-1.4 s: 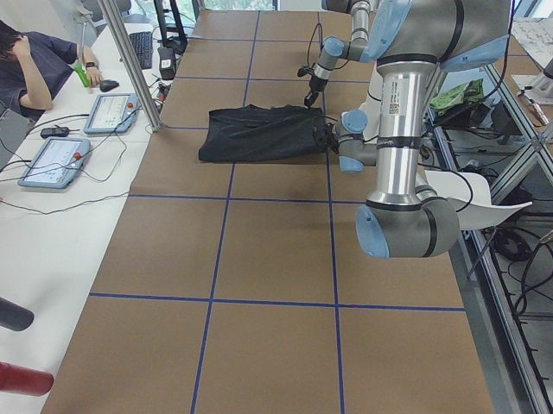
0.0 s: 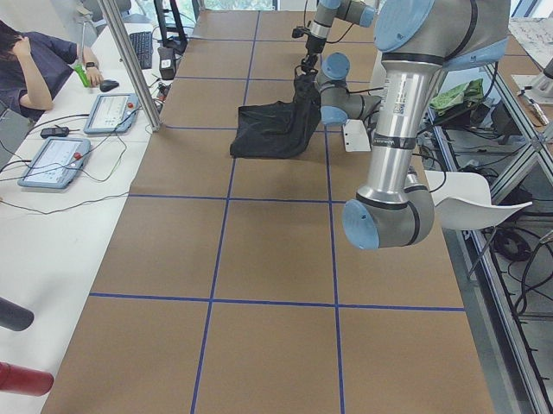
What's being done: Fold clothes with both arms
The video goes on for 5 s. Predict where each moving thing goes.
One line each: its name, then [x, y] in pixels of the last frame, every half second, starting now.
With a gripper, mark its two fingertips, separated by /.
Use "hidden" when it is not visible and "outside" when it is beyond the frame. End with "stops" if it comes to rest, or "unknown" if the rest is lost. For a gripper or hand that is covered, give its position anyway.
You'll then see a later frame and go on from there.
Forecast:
black T-shirt: [278, 126] [272, 127] [265, 129] [261, 129] [258, 129] stops
robot's left gripper: [309, 101]/[309, 101] [279, 107]/[279, 107] [262, 117]/[262, 116] [253, 125]/[253, 125] [242, 130]/[242, 129] [232, 136]/[231, 128] [230, 138]/[229, 119] [229, 138]/[229, 119] [229, 138]/[229, 119] [232, 135]/[231, 116] [234, 133]/[233, 114]
robot's right gripper: [300, 81]/[301, 81] [281, 86]/[282, 85] [273, 90]/[273, 90] [262, 96]/[262, 96] [249, 99]/[250, 98] [237, 101]/[241, 97] [237, 99]/[247, 92] [260, 114]/[266, 106] [264, 114]/[264, 114] [252, 110]/[252, 110] [225, 103]/[225, 103]

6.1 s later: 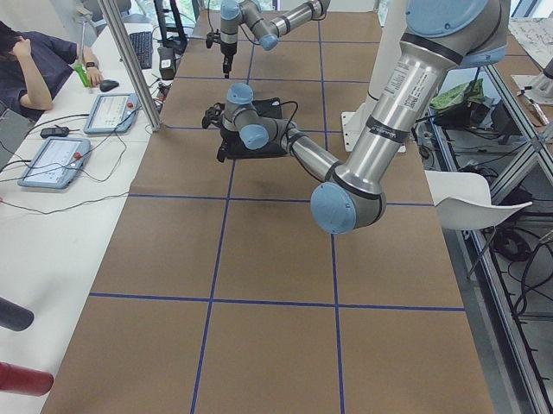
robot's left gripper: [222, 160]/[230, 144] [200, 188]/[215, 174] [186, 227]/[205, 209] [189, 261]/[206, 237] [211, 280]/[225, 253] [232, 282]/[244, 253] [235, 284]/[246, 255] [250, 313]/[261, 281] stops
robot's right gripper: [227, 79]/[229, 73] [247, 48]/[246, 39] [270, 22]/[268, 14] [287, 6]/outside stops

